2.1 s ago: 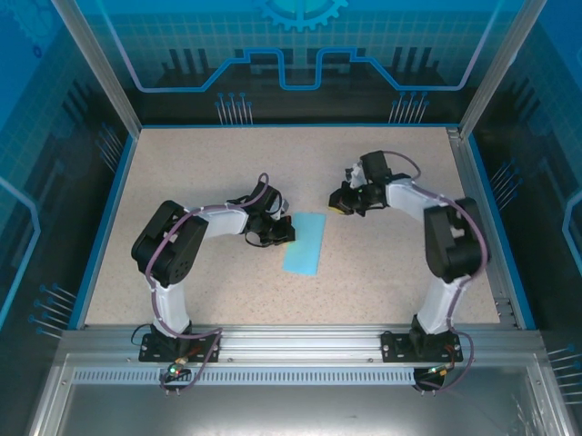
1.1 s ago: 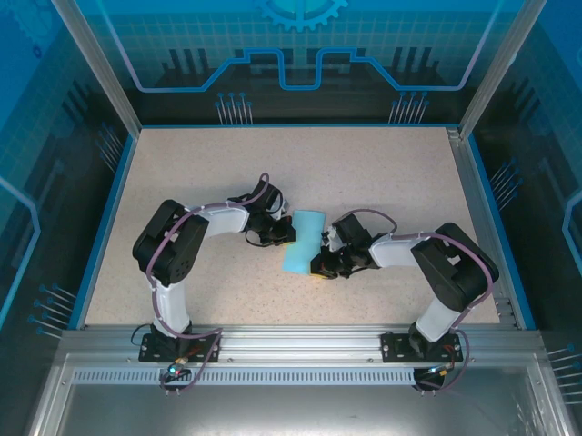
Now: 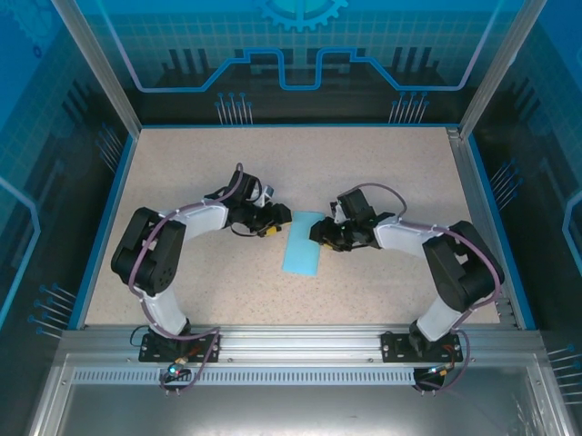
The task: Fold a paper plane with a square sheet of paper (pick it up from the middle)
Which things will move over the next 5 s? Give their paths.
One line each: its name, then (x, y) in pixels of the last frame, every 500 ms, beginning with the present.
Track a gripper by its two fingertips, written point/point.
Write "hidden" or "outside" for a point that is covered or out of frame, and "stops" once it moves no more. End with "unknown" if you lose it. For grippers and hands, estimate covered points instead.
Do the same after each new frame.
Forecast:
robot's left gripper: (280, 229)/(292, 222) (281, 232)/(293, 224) (280, 240)/(293, 231) (277, 263)/(289, 253) (282, 260)/(291, 252) (283, 261)/(292, 253) (288, 255)/(293, 251) (293, 246)/(297, 243) stops
robot's right gripper: (311, 238)/(320, 242) (309, 243)/(318, 247) (310, 243)/(319, 248) (310, 243)/(319, 248) (310, 243)/(319, 248) (310, 243)/(319, 248) (309, 242)/(319, 247) (304, 245)/(319, 245) (285, 268)/(303, 256) (285, 267)/(300, 256) (294, 259)/(295, 258)

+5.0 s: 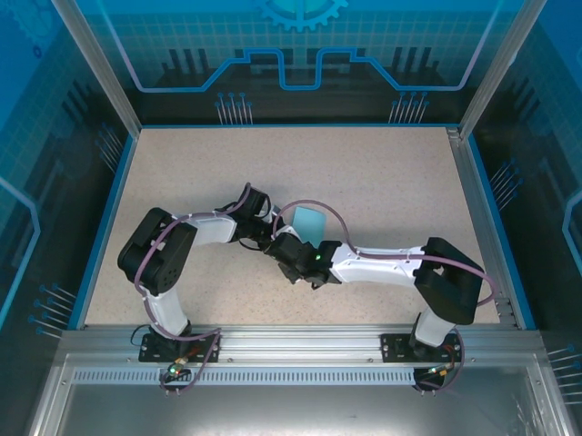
robot's left gripper: (295, 245)/(296, 243) (287, 247)/(299, 236) (282, 243)/(288, 239) (293, 265)/(295, 263) (289, 267)/(289, 267) (284, 265)/(285, 265) stops
robot's right gripper: (294, 260)/(295, 258) (301, 256)/(301, 256) (313, 252)/(313, 252) stops

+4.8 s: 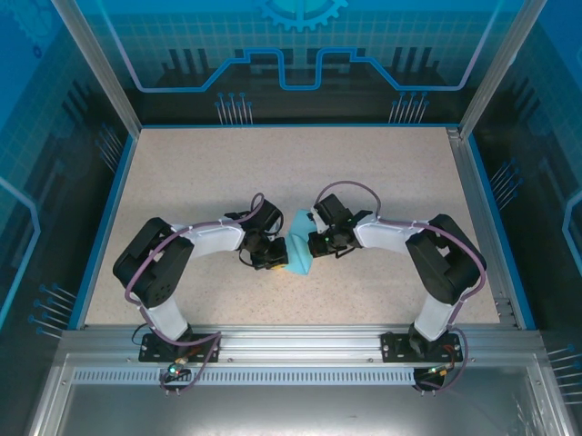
robot's left gripper: (283, 265)/(284, 265) (283, 265)/(284, 265) (283, 265)/(284, 265) (283, 265)/(284, 265) (282, 265)/(284, 264) (294, 234)/(294, 234) (299, 237)/(299, 237) (299, 243)/(299, 243) (297, 247)/(297, 247) stops
robot's right gripper: (313, 249)/(313, 249) (312, 250)/(313, 250) (313, 250)/(314, 250) (313, 250)/(313, 249) (313, 249)/(313, 249) (313, 250)/(313, 250) (313, 250)/(313, 250) (313, 250)/(313, 250) (312, 250)/(314, 249) (309, 236)/(313, 236) (293, 259)/(293, 259)

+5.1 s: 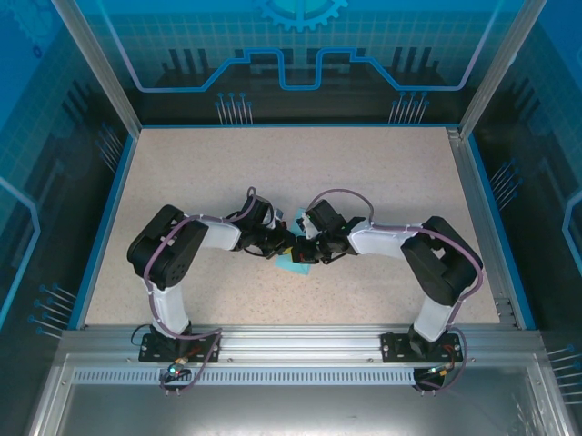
robot's right gripper: (293, 260)/(293, 260) (296, 261)/(297, 261) (298, 263)/(299, 263) (302, 269)/(303, 269) (303, 268)/(303, 269) (304, 271)/(305, 271) (305, 273)/(306, 273) (301, 262)/(302, 262) (301, 269)/(302, 269) stops

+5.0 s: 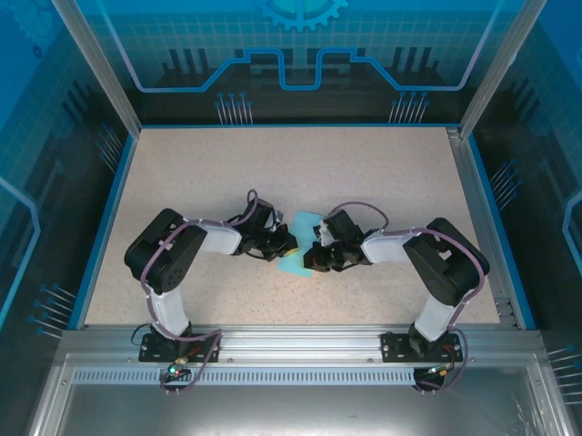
robot's left gripper: (297, 248)/(297, 248) (289, 240)/(289, 240) (282, 228)/(282, 228) (293, 241)/(293, 241) (292, 246)/(292, 246) stops
robot's right gripper: (305, 266)/(305, 266) (304, 266)/(305, 266) (304, 266)/(304, 266) (304, 265)/(304, 266) (292, 249)/(294, 249) (294, 256)/(296, 257) (297, 257)/(298, 258) (302, 264)/(303, 264) (306, 270)/(308, 271) (309, 267)/(314, 268) (312, 253)/(321, 256)

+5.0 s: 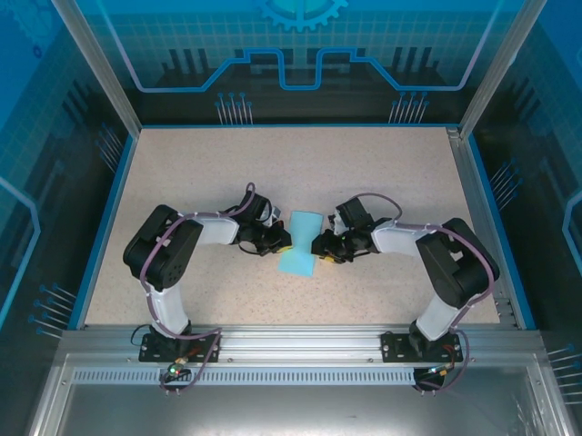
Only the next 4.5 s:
light blue folded paper: (301, 243) (300, 243) (299, 243) (301, 235) (322, 213) (330, 210) (320, 224) (310, 238) (307, 240) (305, 238)
robot's left gripper: (291, 247)/(291, 247) (291, 247)/(291, 247) (291, 246)/(291, 246) (281, 230)/(285, 228) (248, 222)/(260, 216) (232, 225)/(246, 216) (226, 228)/(241, 218) (221, 231)/(237, 221) (233, 237)/(249, 227) (249, 234)/(264, 226)
robot's right gripper: (312, 253)/(321, 256) (309, 250)/(316, 253) (307, 249)/(311, 251) (308, 249)/(309, 249) (324, 215)/(325, 215) (342, 219)/(343, 219) (333, 227)/(334, 227) (294, 250)/(305, 246) (312, 247)/(315, 247) (304, 258)/(307, 259)

